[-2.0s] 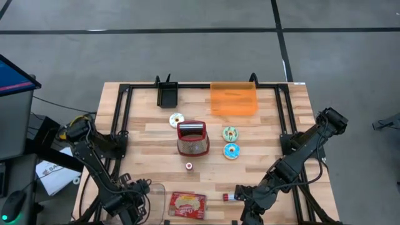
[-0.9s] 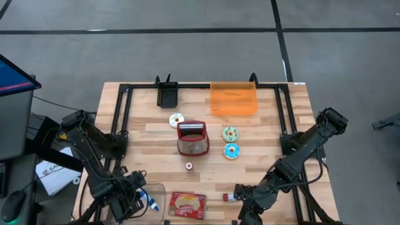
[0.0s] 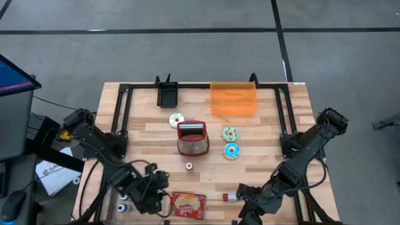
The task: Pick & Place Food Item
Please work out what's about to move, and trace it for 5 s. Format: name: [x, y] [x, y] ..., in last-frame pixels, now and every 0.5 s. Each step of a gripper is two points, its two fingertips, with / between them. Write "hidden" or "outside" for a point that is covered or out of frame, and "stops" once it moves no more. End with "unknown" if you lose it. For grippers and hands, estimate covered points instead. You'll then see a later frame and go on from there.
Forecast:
small red bottle: [189, 167] [189, 167] hidden hidden hidden hidden hidden [152, 204] [154, 198] stops
robot's left gripper: [167, 186]/[168, 194] [186, 161]/[191, 169] [186, 165]/[193, 170] [185, 163]/[192, 168] [186, 161]/[192, 165] [187, 166]/[188, 167] [177, 173]/[178, 173] [152, 196]/[152, 197] [150, 192]/[151, 193] [152, 190]/[153, 191] [151, 186]/[155, 192]
robot's right gripper: outside/[240, 219] outside/[247, 221] outside/[250, 219] outside/[251, 217] outside/[252, 217] outside/[251, 215] [248, 224]/[250, 214] [244, 221]/[247, 211] [241, 217]/[244, 208] [236, 212]/[239, 203] [237, 210]/[241, 201]

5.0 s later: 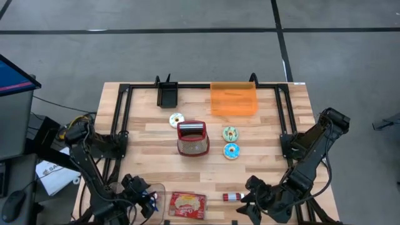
red squeeze bottle: [234, 197] [234, 197] [234, 197] [234, 197] [231, 198] [221, 195] [199, 181] [196, 180] [195, 179] [195, 179] hidden
robot's left gripper: [151, 186]/[155, 192] [151, 177]/[153, 185] [156, 174]/[157, 182] [159, 175]/[160, 182] [164, 175]/[165, 183] [171, 180]/[171, 189] [187, 171]/[188, 180] [190, 175]/[193, 184] [192, 178]/[193, 183] [192, 178]/[193, 183] [181, 188]/[182, 193]
robot's right gripper: [237, 210]/[241, 201] [255, 203]/[256, 191] [246, 200]/[246, 189] [242, 201]/[241, 190] [237, 207]/[237, 198] [225, 200]/[225, 195] [204, 184]/[203, 177] [200, 181]/[200, 174] [201, 181]/[200, 174] [201, 185]/[200, 172] [207, 188]/[206, 175]

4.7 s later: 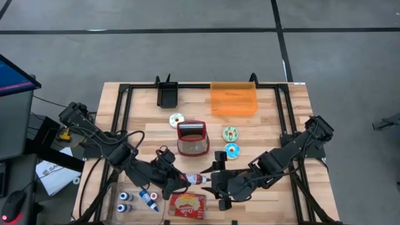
red squeeze bottle: [194, 179] hidden hidden hidden [148, 198] [154, 201] [156, 203] stops
robot's left gripper: [190, 179]/[191, 184] [166, 200]/[168, 205] [124, 211]/[128, 216] [131, 209]/[135, 213] [144, 209]/[148, 213] [149, 207]/[155, 213] [153, 202]/[158, 207] [165, 190]/[165, 197] [169, 187]/[168, 194] [173, 187]/[169, 193] [171, 190]/[167, 196]
robot's right gripper: [202, 187]/[201, 173] [212, 191]/[212, 178] [219, 191]/[220, 178] [223, 188]/[224, 175] [226, 189]/[228, 176] [228, 190]/[230, 178] [229, 191]/[230, 178] [238, 179]/[242, 168] [242, 177]/[250, 169] [237, 185]/[244, 178] [227, 196]/[231, 194]

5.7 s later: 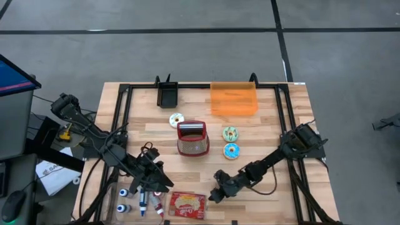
red food box: [188, 205] [185, 206] [185, 206] [184, 206] [184, 206] [184, 206] [183, 207] [183, 209] [209, 183] [238, 152] hidden
robot's left gripper: [173, 187]/[168, 192] [173, 186]/[169, 191] [173, 186]/[169, 191] [173, 186]/[169, 191] [174, 185]/[169, 191] [175, 183]/[170, 188] [175, 183]/[170, 188] [175, 183]/[170, 188] [175, 182]/[170, 188] [175, 180]/[170, 187] [179, 173]/[174, 180]
robot's right gripper: [210, 199]/[214, 197] [202, 199]/[206, 196] [204, 201]/[207, 198] [204, 198]/[204, 198] [214, 193]/[214, 193] [205, 198]/[209, 194] [197, 200]/[201, 196] [198, 199]/[198, 199] [219, 186]/[219, 186] [238, 141]/[238, 141] [238, 91]/[238, 91]

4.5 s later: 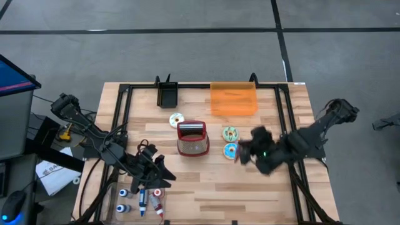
red food box: [238, 152] hidden [218, 87] [224, 95] [228, 101] stops
robot's left gripper: [175, 180]/[170, 187] [179, 173]/[174, 180] [179, 160]/[174, 169] [163, 140]/[157, 150] [162, 131]/[158, 141] [166, 121]/[165, 131] [156, 106]/[156, 115] stops
robot's right gripper: [238, 141]/[238, 141] [238, 91]/[238, 91] [222, 86]/[222, 86] [227, 87]/[227, 87] [241, 88]/[244, 87] [243, 97]/[248, 95] [246, 129]/[253, 127] [238, 135]/[246, 133] [232, 131]/[240, 130] stops

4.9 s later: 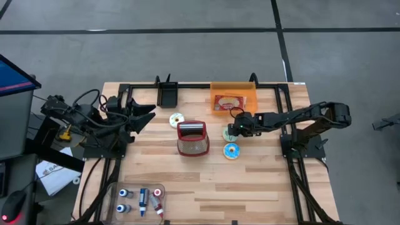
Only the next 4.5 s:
green frosted donut: [230, 134] [230, 134] [230, 134] [229, 134] [228, 134] [225, 126] [220, 116] [213, 105] [207, 98] [200, 91]
robot's left gripper: [156, 106]/[155, 113] [155, 105]/[155, 113] [155, 105]/[155, 113] [155, 105]/[155, 113] [156, 105]/[155, 113] [156, 105]/[155, 113] [155, 105]/[155, 112] [158, 104]/[159, 112] [171, 90]/[179, 102] [185, 86]/[190, 97]
robot's right gripper: [233, 132]/[240, 133] [232, 133]/[239, 133] [233, 133]/[238, 133] [233, 133]/[237, 133] [232, 133]/[235, 133] [229, 127]/[231, 127] [227, 114]/[228, 114] [218, 100]/[219, 99] [206, 88]/[207, 87] [204, 87]/[206, 85]

